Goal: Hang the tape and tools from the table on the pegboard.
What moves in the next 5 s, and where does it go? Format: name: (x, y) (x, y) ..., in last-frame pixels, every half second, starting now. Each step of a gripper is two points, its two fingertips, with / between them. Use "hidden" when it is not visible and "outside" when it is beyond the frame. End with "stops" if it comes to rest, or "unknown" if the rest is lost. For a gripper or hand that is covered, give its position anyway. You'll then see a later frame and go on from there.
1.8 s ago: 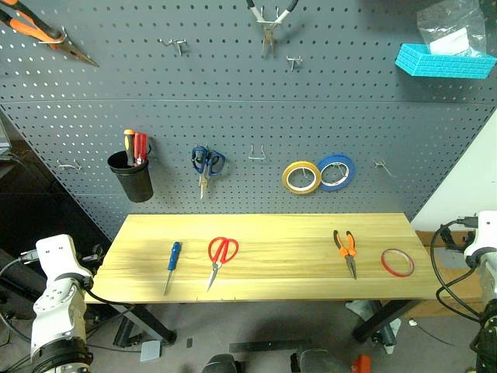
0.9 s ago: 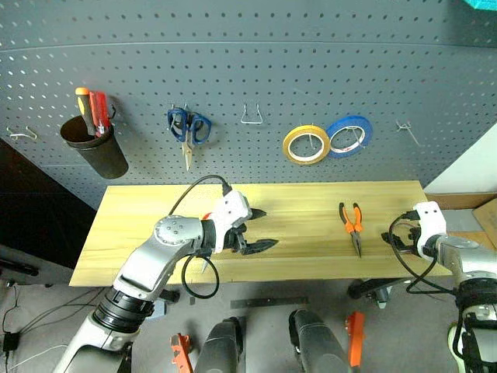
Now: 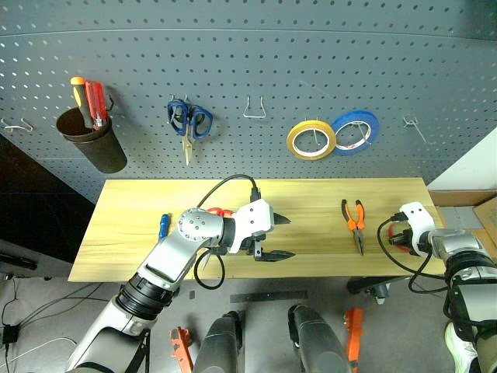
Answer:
red tape roll: (405, 236) (425, 206) (429, 156) (415, 136) (405, 133) (402, 132) (401, 132) (401, 132) (405, 134) (410, 138) (414, 141)
orange and black pliers: (355, 225) (354, 222) (353, 221) (353, 221) (353, 221) (352, 220) (352, 219) (340, 214) (312, 169) (279, 97) (255, 50)
left gripper: (291, 221)/(296, 254) (313, 203)/(321, 237) (321, 182)/(331, 217) (319, 163)/(332, 195) (295, 165)/(309, 195) (280, 175)/(292, 203) (277, 179)/(288, 206) (241, 174)/(257, 198) (214, 164)/(235, 185) (206, 155)/(230, 174) (203, 145)/(228, 164)
right gripper: (389, 240)/(405, 236) (410, 220)/(418, 218) (413, 170)/(421, 169) (389, 171)/(409, 166) (348, 204)/(378, 198) (339, 219)/(362, 216) (347, 221)/(360, 220) (337, 216)/(346, 214) (309, 171)/(319, 169) (276, 103)/(288, 101) (251, 59)/(264, 57)

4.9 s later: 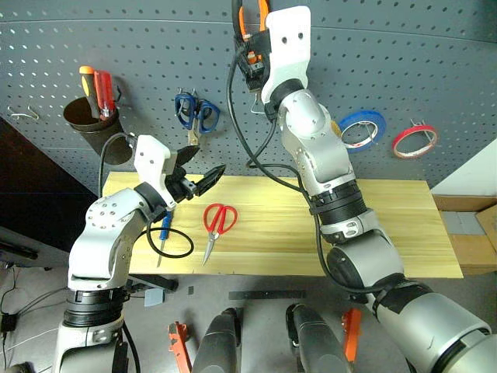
orange and black pliers: (253, 40) (260, 83) (260, 97) stops
red-handled scissors: (217, 228) (217, 228) (217, 229) (217, 230) (216, 230) (211, 218) (201, 187) (194, 157) (194, 138) (196, 135) (190, 131)
left gripper: (200, 147)/(226, 165) (211, 141)/(235, 160) (212, 154)/(235, 171) (199, 214)/(221, 221) (205, 237)/(219, 239) (204, 226)/(211, 227) (195, 196)/(203, 197) (186, 169)/(194, 171) (185, 152)/(194, 155) (185, 158)/(202, 166) (174, 179)/(200, 190)
right gripper: (250, 48)/(263, 46) (255, 97)/(268, 95) (252, 133)/(267, 127) (236, 209)/(258, 190) (234, 225)/(256, 204) (240, 219)/(262, 194) (251, 208)/(271, 174) (247, 197)/(268, 161) (245, 189)/(266, 152) (244, 187)/(265, 151) (237, 192)/(258, 158)

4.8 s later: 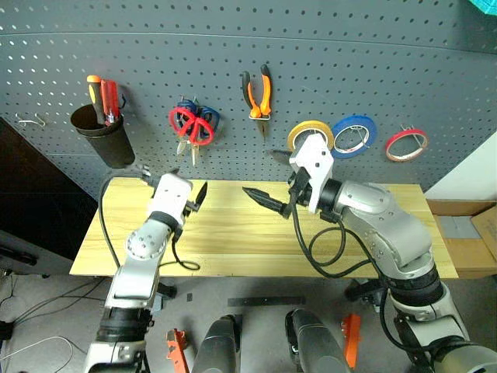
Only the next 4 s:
red tape roll: (408, 145) (408, 145) (408, 145) (409, 145) (408, 145) (408, 145) (406, 147) (403, 149) (399, 152)
orange and black pliers: (259, 99) (259, 99) (259, 99) (261, 99) (259, 98) (260, 99) (259, 101) (258, 105) (259, 110)
blue screwdriver: (165, 234) (164, 234) (163, 234) (162, 218) (139, 145) (54, 43) (73, 81) (88, 109) (97, 131)
left gripper: (177, 169)/(207, 182) (169, 194)/(189, 202) (162, 220)/(172, 223) (159, 211)/(168, 211) (137, 141)/(148, 142) (48, 40)/(65, 41) (84, 62)/(108, 66) (119, 72)/(153, 79) (159, 103)/(194, 113)
right gripper: (242, 187)/(264, 152) (229, 200)/(249, 168) (216, 212)/(234, 184) (214, 214)/(233, 186) (196, 197)/(215, 149) (186, 162)/(210, 113) (196, 159)/(220, 112) (219, 161)/(242, 118) (246, 171)/(272, 135)

